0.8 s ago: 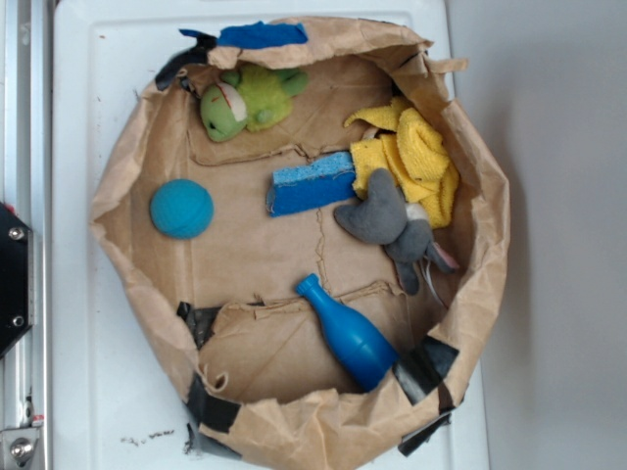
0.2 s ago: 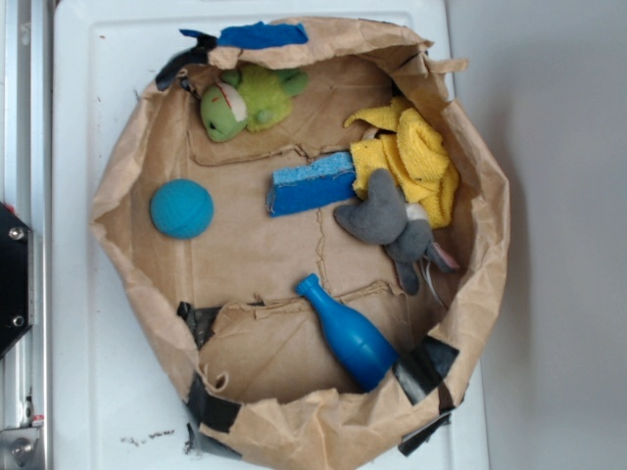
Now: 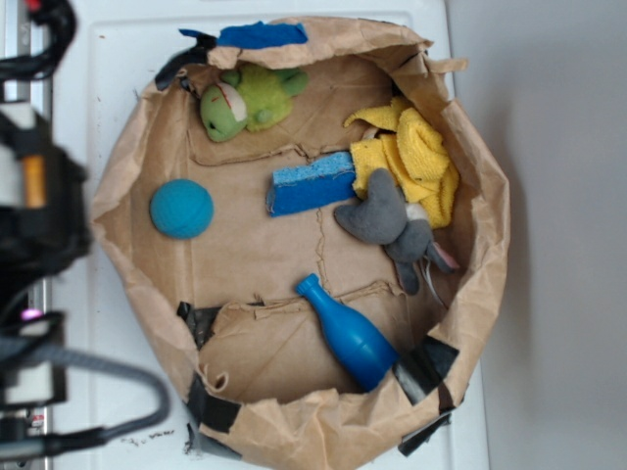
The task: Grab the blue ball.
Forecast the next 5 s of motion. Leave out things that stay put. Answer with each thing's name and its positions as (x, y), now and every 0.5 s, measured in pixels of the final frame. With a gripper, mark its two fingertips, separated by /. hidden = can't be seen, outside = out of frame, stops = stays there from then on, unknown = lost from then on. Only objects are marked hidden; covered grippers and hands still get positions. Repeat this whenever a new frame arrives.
black robot gripper: (49, 162)/(44, 284) (198, 109)/(183, 231) (263, 98)/(242, 218) (299, 98)/(274, 215) (294, 100)/(271, 217) (274, 108)/(255, 225) (233, 122)/(223, 240) (227, 118)/(214, 236) (227, 131)/(217, 245) (214, 152)/(206, 262) (210, 163)/(201, 273)

